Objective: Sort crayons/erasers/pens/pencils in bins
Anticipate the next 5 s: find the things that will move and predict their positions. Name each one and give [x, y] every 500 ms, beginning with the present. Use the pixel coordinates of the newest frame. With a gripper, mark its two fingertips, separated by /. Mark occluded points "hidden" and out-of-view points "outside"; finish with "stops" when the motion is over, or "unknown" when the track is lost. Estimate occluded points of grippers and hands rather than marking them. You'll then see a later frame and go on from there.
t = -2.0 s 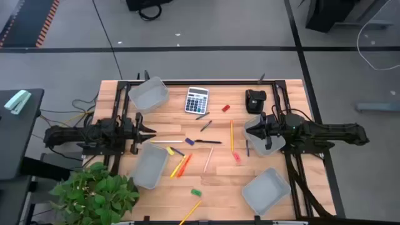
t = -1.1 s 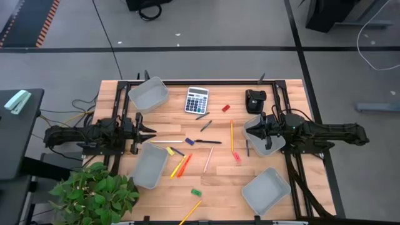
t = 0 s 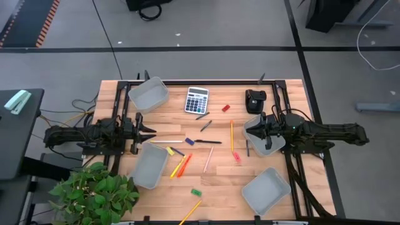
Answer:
white pencil: [166, 141] [166, 141] [166, 141] [166, 141] [166, 141] [166, 141] [166, 141] [166, 141] [166, 141] [165, 137] [162, 114]
robot's left gripper: [157, 132]/[156, 136] [156, 129]/[155, 132] [149, 121]/[149, 124] [161, 115]/[162, 119] [189, 123]/[189, 126] [184, 135]/[184, 138] [179, 140]/[179, 143] [177, 141]/[177, 143] [179, 140]/[179, 141] [179, 137]/[179, 137] [173, 112]/[173, 112]
robot's right gripper: [246, 131]/[246, 130] [246, 131]/[246, 130] [246, 127]/[246, 126] [246, 123]/[246, 122] [246, 124]/[246, 122] stops

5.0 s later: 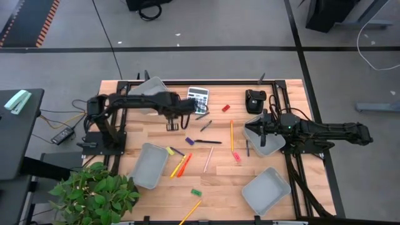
white pencil: [162, 114] [171, 108] [168, 107] [168, 107] [168, 108] [168, 108] [169, 107] [170, 109] [166, 106] [158, 100] [151, 96]
robot's left gripper: [173, 112]/[173, 112] [172, 107]/[172, 107] [161, 109]/[163, 114] [155, 113]/[157, 117] [160, 111]/[162, 115] [157, 109]/[159, 113] [156, 113]/[159, 117] [159, 116]/[160, 118] [157, 115]/[158, 116] [140, 102]/[141, 103] [131, 104]/[132, 105]

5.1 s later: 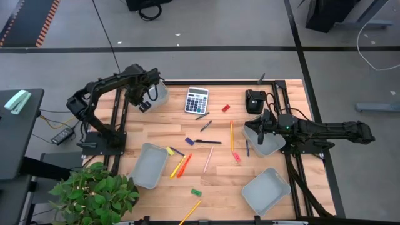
orange pen: [184, 165] [184, 165] [184, 165] [184, 165] [184, 165] [184, 165] [184, 165] [184, 165] [183, 163] [183, 162] [160, 155]
robot's left gripper: [131, 103]/[133, 105] [133, 99]/[138, 103] [152, 116]/[155, 120] [179, 148]/[181, 151] [184, 163]/[186, 167] [188, 160]/[190, 163] [184, 161]/[187, 164] [185, 162]/[187, 165] [185, 164]/[186, 164] [185, 162]/[186, 163] [160, 149]/[161, 150]

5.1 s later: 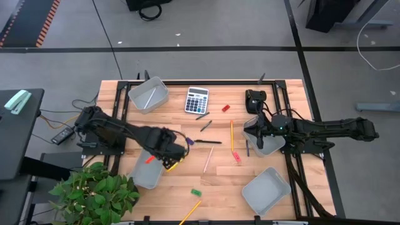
orange pen: [156, 154] [154, 165] [157, 170] [157, 170] [157, 170] [157, 170] [155, 169] stops
yellow pen: [177, 162] [177, 162] [177, 162] [177, 162] [177, 162] [177, 162] [177, 160] [172, 156] [153, 159] [149, 163] [150, 164]
robot's left gripper: [159, 151]/[160, 152] [154, 162]/[155, 164] [160, 161]/[163, 164] [179, 156]/[180, 159] [177, 156]/[179, 162] [178, 157]/[181, 163] [184, 161]/[184, 162] [176, 156]/[177, 157] [161, 155]/[162, 156] [148, 154]/[150, 155] [151, 154]/[154, 158]
robot's right gripper: [244, 131]/[244, 129] [244, 133]/[244, 132] [244, 133]/[244, 132] [244, 136]/[244, 135] [244, 136]/[244, 135] [244, 138]/[244, 137] [244, 141]/[244, 140] [244, 140]/[244, 139] [244, 140]/[244, 139] [242, 139]/[242, 138] [241, 138]/[241, 136]

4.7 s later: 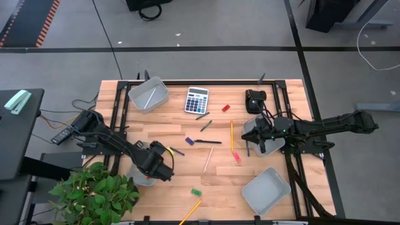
robot's left gripper: [149, 156]/[151, 158] [159, 142]/[162, 147] [192, 133]/[194, 138] [204, 146]/[205, 148] [205, 152]/[206, 154] [206, 143]/[207, 144] [205, 151]/[205, 152] [202, 143]/[202, 147] [202, 133]/[202, 140] [203, 136]/[204, 141] [203, 137]/[203, 140]
robot's right gripper: [241, 138]/[241, 137] [240, 132]/[240, 131] [228, 129]/[229, 125] [216, 139]/[216, 136] [216, 143]/[216, 140] [217, 142]/[217, 141] [218, 145]/[218, 144] [218, 146]/[219, 145] [215, 147]/[215, 145] [215, 141]/[215, 140] [215, 143]/[215, 142]

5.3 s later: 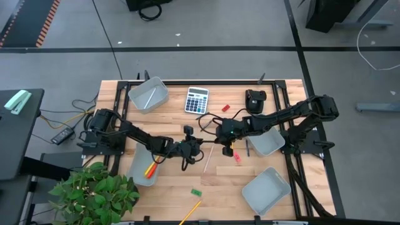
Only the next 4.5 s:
black pen: [208, 141] [207, 139] [199, 129] [192, 132] [166, 146] [151, 153] [146, 163] stops
robot's left gripper: [203, 138]/[203, 140] [201, 137]/[201, 138] [194, 130]/[194, 131] [184, 134]/[185, 137] [159, 150]/[161, 152] [142, 158]/[144, 160] [142, 159]/[143, 161] [148, 147]/[150, 151] [165, 136]/[167, 139] [181, 124]/[183, 127]
robot's right gripper: [215, 143]/[215, 142] [215, 141]/[215, 138] [215, 142]/[216, 138] [216, 144]/[216, 140] [216, 150]/[216, 146] [216, 150]/[216, 146] [216, 150]/[216, 146] [213, 151]/[213, 147] [209, 155]/[208, 151] [209, 168]/[207, 164]

